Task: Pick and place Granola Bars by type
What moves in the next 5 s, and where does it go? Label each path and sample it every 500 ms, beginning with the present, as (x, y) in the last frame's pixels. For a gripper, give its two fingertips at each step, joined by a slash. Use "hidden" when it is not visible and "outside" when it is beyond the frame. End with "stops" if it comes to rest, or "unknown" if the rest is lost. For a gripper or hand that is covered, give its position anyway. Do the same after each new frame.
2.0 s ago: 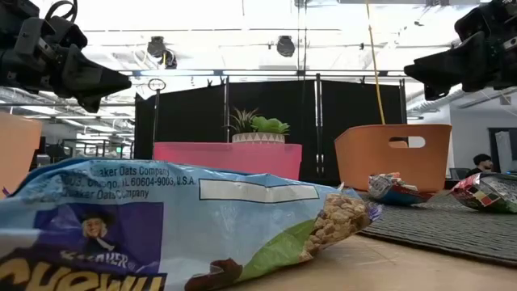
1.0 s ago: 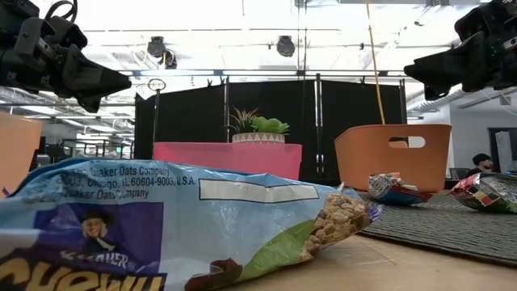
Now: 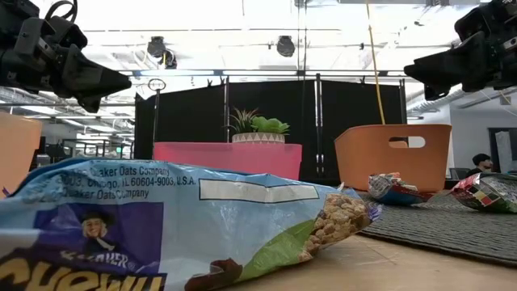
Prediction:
blue and red granola bar: (399, 190) (399, 190) (399, 190) (399, 190) (399, 190) (399, 190) (399, 190) (400, 189) (402, 186) (406, 185) (399, 142)
robot's right gripper: (414, 60)/(407, 65) (414, 60)/(407, 65) (414, 60)/(407, 65) (413, 45)/(407, 51) (409, 40)/(403, 47) (379, 116)/(373, 120) (371, 160)/(364, 158) (379, 162)/(370, 163) (384, 172)/(378, 172) (378, 167)/(377, 168) (367, 127)/(366, 128)

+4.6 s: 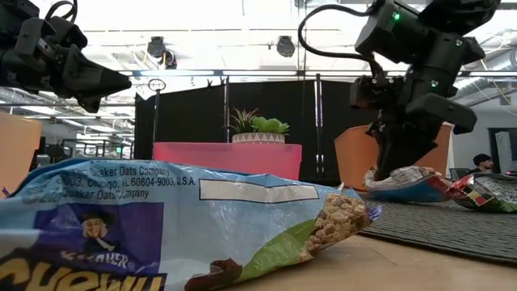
blue and red granola bar: (407, 185) (396, 127) (394, 64) (394, 37) (347, 62) (346, 60) (349, 76) (355, 103) (357, 128) hidden hidden
robot's right gripper: (376, 162)/(375, 162) (365, 111)/(365, 111) (367, 59)/(366, 60) (369, 44)/(368, 45) (355, 53)/(355, 53) (357, 50)/(357, 50) (367, 32)/(368, 32) (363, 98)/(364, 98) (367, 125)/(367, 125) (365, 126)/(367, 125) (363, 123)/(368, 121)

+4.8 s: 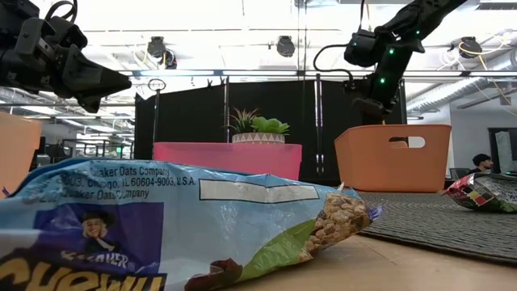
robot's right gripper: (364, 126)/(368, 124) (357, 105)/(361, 105) (373, 32)/(368, 47) outside outside outside (433, 78)/(421, 93) outside outside outside outside

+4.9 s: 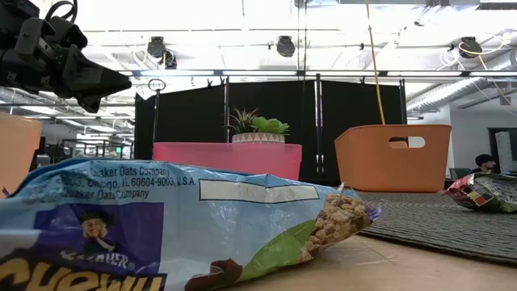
blue and red granola bar: hidden hidden hidden (512, 205) (512, 205) (512, 205) (513, 206) (510, 154) (505, 68) (501, 32) (490, 32)
green and red granola bar: (486, 192) (478, 192) (470, 191) (464, 191) stops
robot's right gripper: outside outside (470, 108)/(469, 109) outside/(473, 120) outside/(472, 137) outside/(490, 152) outside/(495, 156) (515, 149)/(511, 150) (498, 52)/(497, 52) outside (481, 27)/(480, 27)

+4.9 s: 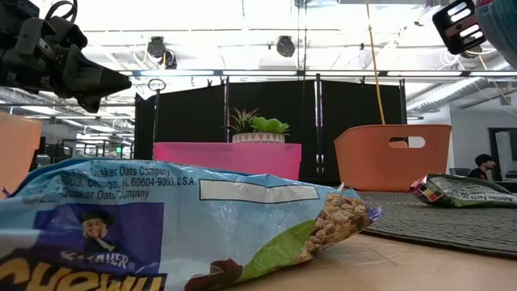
blue and red granola bar: (500, 29) (452, 43) (403, 58) (389, 68) (384, 77) (386, 95) (393, 117) (400, 140) hidden hidden hidden
robot's right gripper: (486, 3)/(485, 3) (434, 42)/(434, 43) (389, 41)/(389, 41) (383, 34)/(383, 34) (379, 50)/(379, 50) (370, 43)/(370, 43) (361, 91)/(361, 91) (365, 133)/(365, 133) (370, 141)/(370, 141) stops

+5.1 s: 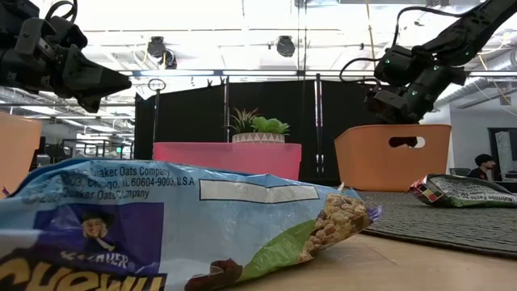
robot's right gripper: (369, 141)/(370, 143) (366, 138)/(369, 141) (353, 82)/(354, 88) outside (455, 44)/(429, 63) (462, 125)/(432, 137) (463, 157)/(438, 162) (464, 165)/(439, 169) (456, 155)/(431, 162) (457, 157)/(432, 163) (452, 158)/(428, 162)

